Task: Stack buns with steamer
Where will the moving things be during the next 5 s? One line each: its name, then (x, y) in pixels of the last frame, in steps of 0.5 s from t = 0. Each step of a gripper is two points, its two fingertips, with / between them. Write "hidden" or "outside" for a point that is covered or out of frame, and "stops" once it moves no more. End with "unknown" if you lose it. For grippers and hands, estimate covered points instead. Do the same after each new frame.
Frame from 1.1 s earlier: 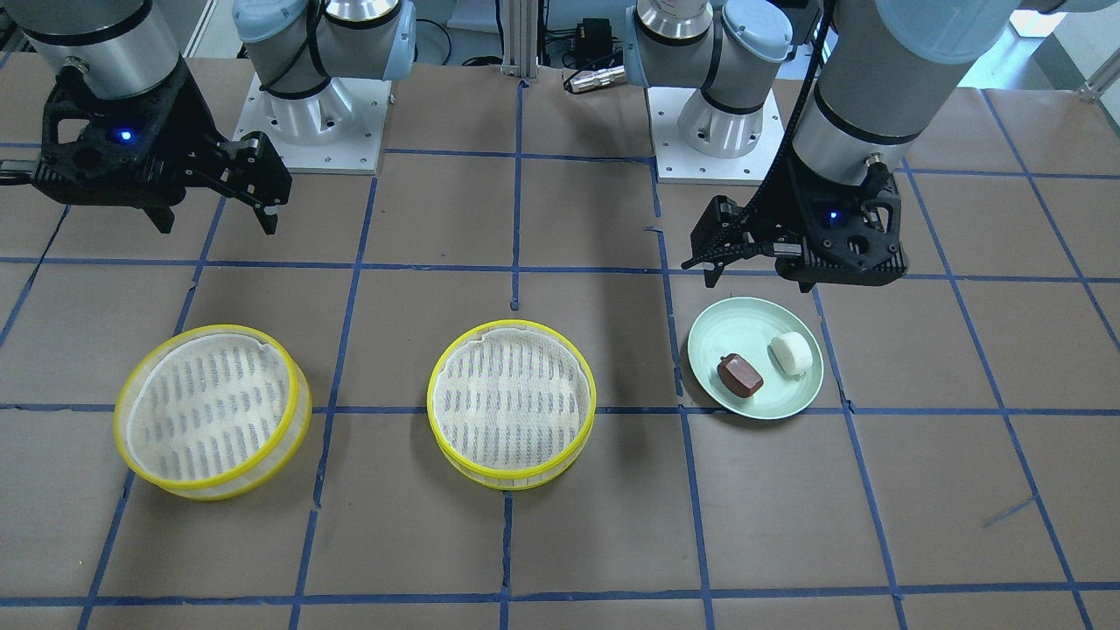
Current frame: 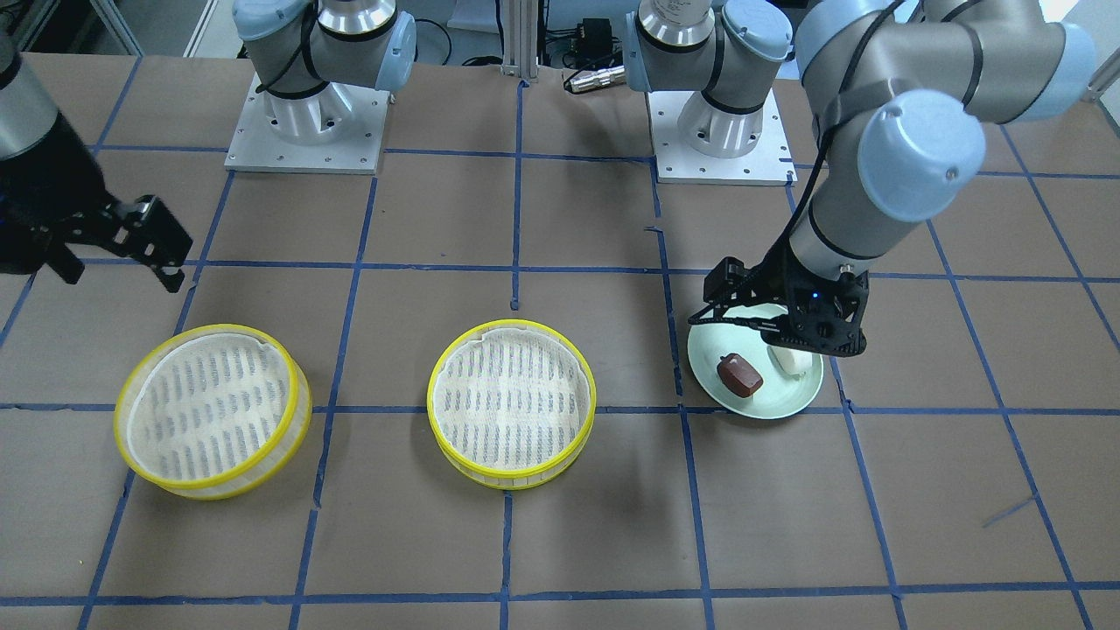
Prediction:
yellow-rimmed steamer tier: (213, 411) (213, 411) (213, 411) (213, 411) (214, 412) (215, 413) (206, 419) (213, 425) (306, 432) (395, 433) (475, 413)
white bun: (791, 353) hidden hidden hidden hidden (660, 389) hidden hidden hidden (521, 399) hidden
robot's left gripper: (792, 320)/(720, 309) (832, 347)/(769, 334) (827, 362)/(771, 349) (803, 363)/(790, 360) (795, 383)/(790, 382) (664, 393)/(660, 393) (532, 390)/(525, 390) (552, 391)/(504, 388) (679, 407)/(613, 394) (780, 399)/(723, 377) (767, 386)/(730, 372)
robot's right gripper: (181, 284)/(87, 276) (102, 351)/(20, 351) (115, 377)/(42, 391) (148, 395)/(82, 396) (160, 403)/(112, 403) (137, 409)/(131, 409) (122, 414)/(116, 414) (119, 417)/(113, 417) (188, 418)/(182, 417) (316, 405)/(310, 404) (417, 378)/(411, 377)

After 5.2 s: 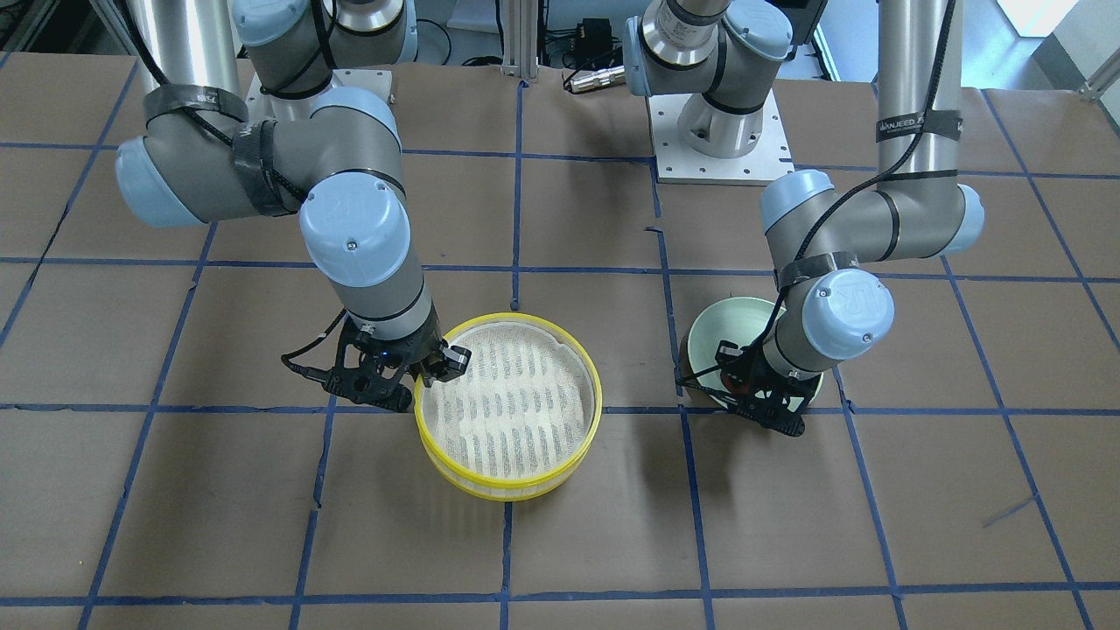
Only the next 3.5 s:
brown bun: (740, 374) (723, 387) (588, 381) (550, 420) (542, 438) (536, 444) stops
robot's left gripper: (754, 384)/(736, 377) (736, 389)/(730, 388) (608, 385)/(601, 386) (552, 377)/(537, 380) (615, 372)/(554, 383) (705, 342)/(632, 344) (746, 272)/(665, 268) (751, 252)/(669, 247)
robot's right gripper: (427, 378)/(421, 376) (428, 374)/(422, 373) (427, 363)/(422, 361) (433, 364)/(419, 359) (448, 368)/(394, 352) (355, 330)/(288, 318) (295, 210)/(209, 201) (309, 192)/(216, 189)

